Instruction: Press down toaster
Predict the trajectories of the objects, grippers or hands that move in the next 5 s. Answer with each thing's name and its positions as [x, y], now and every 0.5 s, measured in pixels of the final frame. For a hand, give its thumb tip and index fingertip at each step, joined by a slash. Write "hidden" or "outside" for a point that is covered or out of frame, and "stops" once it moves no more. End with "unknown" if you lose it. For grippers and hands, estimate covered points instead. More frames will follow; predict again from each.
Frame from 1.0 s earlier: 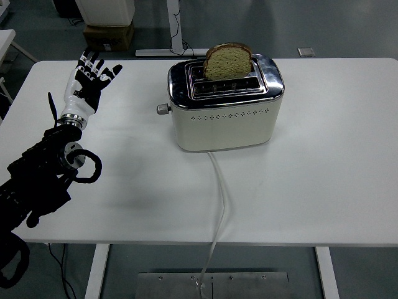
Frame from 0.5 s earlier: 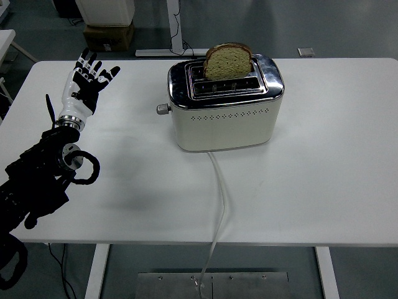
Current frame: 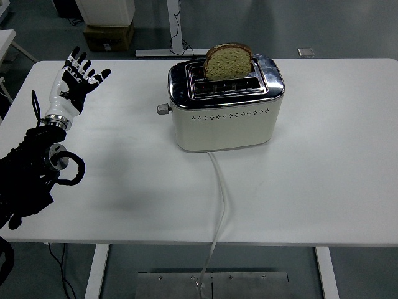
black and white robot hand: [109, 70]/[90, 62] [93, 67]/[73, 57] [98, 84]/[78, 63] [105, 92]/[91, 54] [106, 123]/[113, 66] [106, 141]/[123, 87] [115, 149]/[135, 96] [125, 148]/[147, 96] [129, 154]/[154, 104] [131, 154]/[157, 104] [136, 162]/[162, 112]

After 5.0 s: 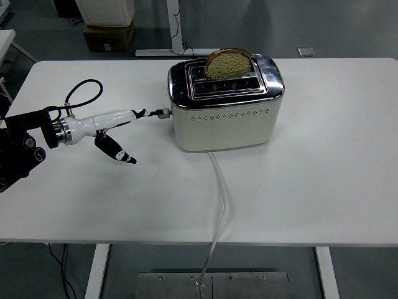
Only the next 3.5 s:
silver toaster lever: [164, 113] [165, 118] [168, 123] [166, 114] stops
slice of bread: [228, 70] [228, 75] [231, 80] [230, 66] stops
black and white robot hand: [136, 162]/[162, 112] [135, 165]/[161, 117] [138, 170]/[162, 121] [135, 169]/[158, 122] [107, 117]/[109, 70] [96, 73]/[80, 44] [86, 51]/[66, 42] [92, 55]/[73, 52]

